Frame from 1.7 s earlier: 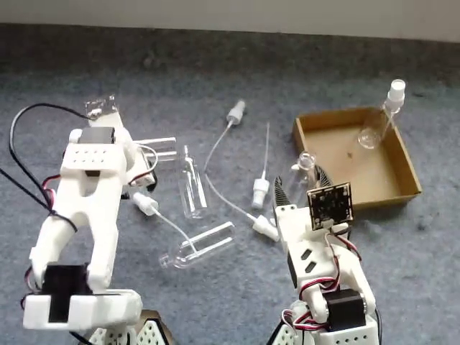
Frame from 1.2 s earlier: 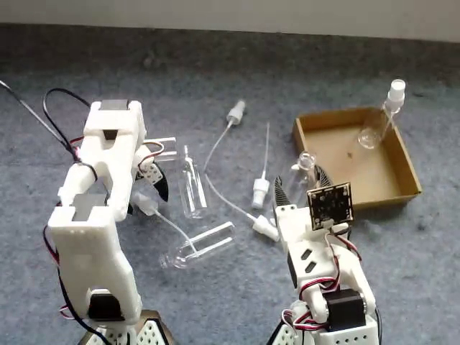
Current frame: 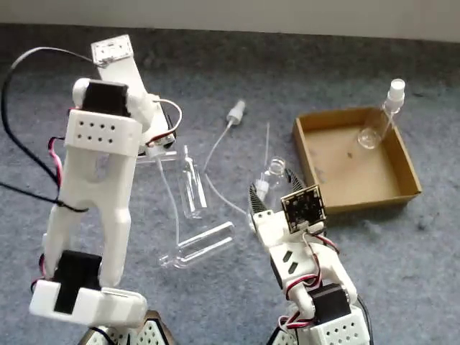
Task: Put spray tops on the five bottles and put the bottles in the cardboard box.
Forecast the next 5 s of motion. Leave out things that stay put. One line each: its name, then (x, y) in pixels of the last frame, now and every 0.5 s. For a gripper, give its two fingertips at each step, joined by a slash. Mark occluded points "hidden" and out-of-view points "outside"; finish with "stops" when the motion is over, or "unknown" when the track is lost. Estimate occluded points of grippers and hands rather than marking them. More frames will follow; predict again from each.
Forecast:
white spray top: (164, 176) (164, 146) (166, 122) (177, 122) (188, 122) (203, 143) (221, 177) (216, 185) (219, 180) (237, 173) (276, 147)
clear plastic bottle: (272, 188) (249, 196) (231, 203) (231, 203) (231, 203) (231, 204) (232, 206) (229, 208) (230, 206) (243, 200) (271, 178)
clear plastic bottle: (201, 246) (201, 249) (201, 252) (202, 253) (202, 253) (204, 259) (206, 267) (208, 268) (207, 268) (207, 265) (204, 255)
left gripper: (146, 149)/(167, 143) (141, 122)/(171, 113) (139, 101)/(176, 90) (150, 101)/(188, 92) (161, 102)/(199, 93) (181, 124)/(216, 121) (208, 160)/(236, 165) (201, 169)/(230, 175) (197, 172)/(232, 179) (186, 183)/(222, 190) (197, 203)/(233, 210)
right gripper: (252, 184)/(287, 168) (229, 195)/(260, 173) (211, 204)/(238, 176) (211, 204)/(237, 176) (211, 204)/(237, 175) (212, 206)/(237, 177) (213, 209)/(237, 179) (210, 211)/(233, 180) (211, 210)/(235, 179) (223, 199)/(250, 173) (249, 168)/(288, 150)

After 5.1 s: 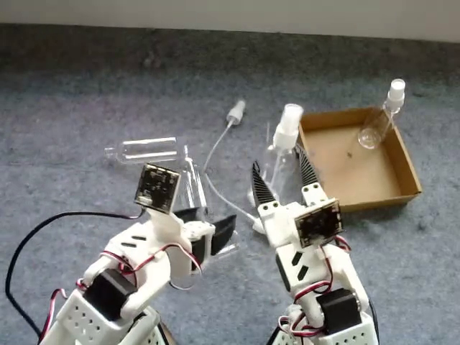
white spray top: (285, 141) (250, 152) (236, 171) (246, 195) (305, 176) hidden hidden hidden hidden hidden hidden
clear plastic bottle: (277, 172) (243, 184) (215, 190) (203, 190) (278, 164) (326, 144) hidden hidden hidden hidden hidden
clear plastic bottle: (203, 253) hidden hidden (198, 243) stops
left gripper: (200, 208)/(236, 215) (209, 228)/(241, 248) (204, 225)/(235, 246) (186, 201)/(220, 211) (184, 201)/(212, 203) (185, 199)/(207, 200) (185, 200)/(207, 201) stops
right gripper: (255, 161)/(297, 144) (223, 186)/(263, 156) (202, 200)/(239, 165) (201, 200)/(234, 170) (266, 170)/(305, 153) (314, 139)/(350, 130) (321, 123)/(355, 118) (318, 117)/(351, 112) stops

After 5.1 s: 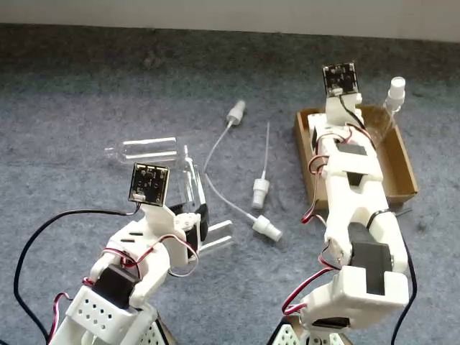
clear plastic bottle: (192, 185) (192, 185) (192, 185) (192, 185) (192, 185) (192, 185) (192, 184) (193, 175) (194, 167) (205, 122) (214, 98)
clear plastic bottle: (144, 150) (144, 150) (144, 150) (144, 150) (144, 150) (144, 150) (144, 150) (140, 151) (136, 151) stops
left gripper: (185, 203)/(206, 204) (185, 203)/(206, 204) (185, 203)/(206, 204) (149, 194)/(170, 189) (110, 185)/(129, 174) (91, 185)/(110, 173) (76, 184)/(94, 172) (76, 184)/(94, 172) (76, 184)/(94, 172) (100, 181)/(119, 171) (129, 180)/(149, 174)
right gripper: (316, 119)/(349, 114) (315, 119)/(353, 114) (314, 119)/(357, 115) (309, 119)/(357, 111) (292, 123)/(342, 112) (227, 143)/(269, 131) (175, 159)/(210, 146) (175, 155)/(208, 144) (175, 151)/(206, 142) (185, 113)/(221, 103) (192, 95)/(234, 82)

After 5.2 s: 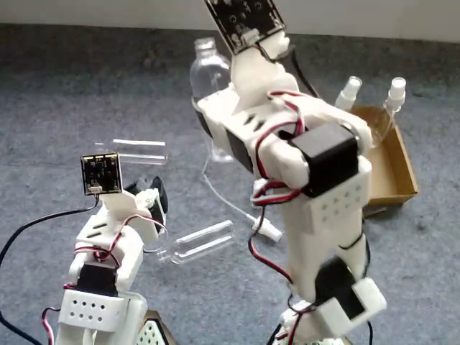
clear plastic bottle: (216, 101) (218, 152) (250, 182) (286, 204) hidden hidden hidden hidden hidden hidden hidden
left gripper: (138, 181)/(157, 177) (174, 193)/(193, 193) (179, 195)/(197, 196) stops
right gripper: (193, 99)/(236, 85) (198, 151)/(239, 134) (229, 180)/(265, 164) (269, 206)/(302, 191) (276, 227)/(308, 213) (278, 240)/(310, 227) (279, 246)/(310, 233) (279, 250)/(311, 238) (280, 252)/(311, 241) (279, 244)/(311, 233) (280, 224)/(313, 214)

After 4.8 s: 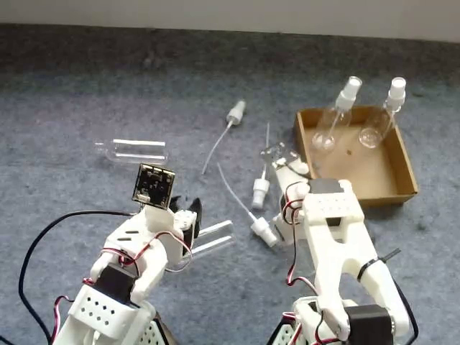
left gripper: (180, 196)/(198, 198) (181, 195)/(197, 202) (182, 194)/(196, 205) (186, 184)/(200, 199) (194, 156)/(212, 173) (218, 124)/(240, 144) (231, 109)/(254, 129) (214, 111)/(234, 129) (218, 106)/(244, 117) (223, 109)/(246, 123) (226, 110)/(240, 119)
right gripper: (278, 233)/(310, 221) (283, 210)/(316, 203) (288, 188)/(322, 185) (288, 187)/(322, 186) (285, 193)/(320, 191) stops

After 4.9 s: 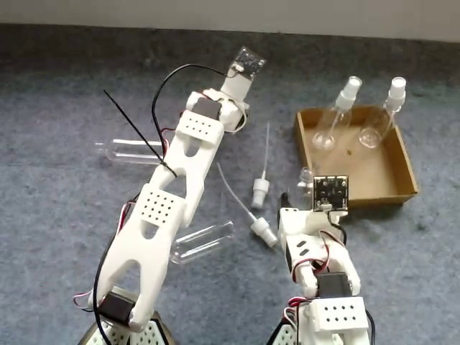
left gripper: (226, 110)/(240, 119) (226, 112)/(241, 121) (193, 128)/(208, 138) (153, 148)/(168, 159) (112, 168)/(127, 179) (108, 197)/(123, 208) (115, 218)/(131, 229) (123, 219)/(139, 229) (125, 212)/(143, 223) (128, 211)/(147, 223) (125, 204)/(147, 218)

